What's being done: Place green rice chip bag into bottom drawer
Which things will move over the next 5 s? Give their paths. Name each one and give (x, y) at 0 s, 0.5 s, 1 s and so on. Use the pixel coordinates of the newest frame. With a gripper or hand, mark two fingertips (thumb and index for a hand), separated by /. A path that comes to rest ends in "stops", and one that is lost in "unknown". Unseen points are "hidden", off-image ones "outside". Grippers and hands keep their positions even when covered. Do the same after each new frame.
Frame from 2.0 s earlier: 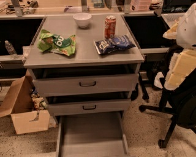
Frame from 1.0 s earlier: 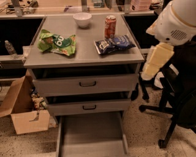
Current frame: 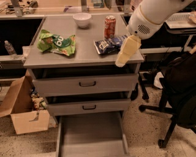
green rice chip bag: (57, 43) (57, 43) (57, 43) (57, 43) (57, 43) (57, 44) (55, 45) (56, 39) (57, 34) (53, 50) (52, 56)
robot gripper: (119, 65)/(127, 28) (89, 54)/(96, 23) (73, 49)/(81, 21) (64, 48)/(72, 20) (55, 48)/(62, 22) (48, 48)/(54, 26) (47, 46)/(52, 32) (49, 38)/(53, 28) (51, 29)/(55, 23) (47, 46)/(52, 39) (47, 51)/(51, 45)
human hand: (192, 21)/(189, 17) (190, 19)/(188, 16) (190, 19)/(189, 15) (190, 19)/(190, 15) (190, 19)/(190, 15) (189, 19)/(188, 15) (189, 19)/(188, 15) (189, 19)/(188, 15) (189, 19)/(188, 15) (185, 22)/(184, 15) (187, 21)/(186, 16)

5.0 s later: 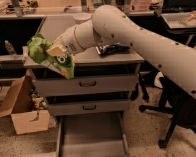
green rice chip bag: (52, 56) (55, 68) (69, 93) (75, 104) (82, 115) (77, 126) (69, 134) (67, 138) (69, 142) (71, 142) (71, 144)
robot gripper: (47, 51)/(51, 45) (50, 64)/(54, 57) (64, 89)/(68, 82) (70, 100)/(74, 93) (76, 110)/(79, 104) (71, 122)/(74, 116) (64, 130)/(66, 125) (62, 135)/(65, 130) (64, 138)/(67, 133) (66, 138)/(68, 133) (63, 142)/(70, 132)

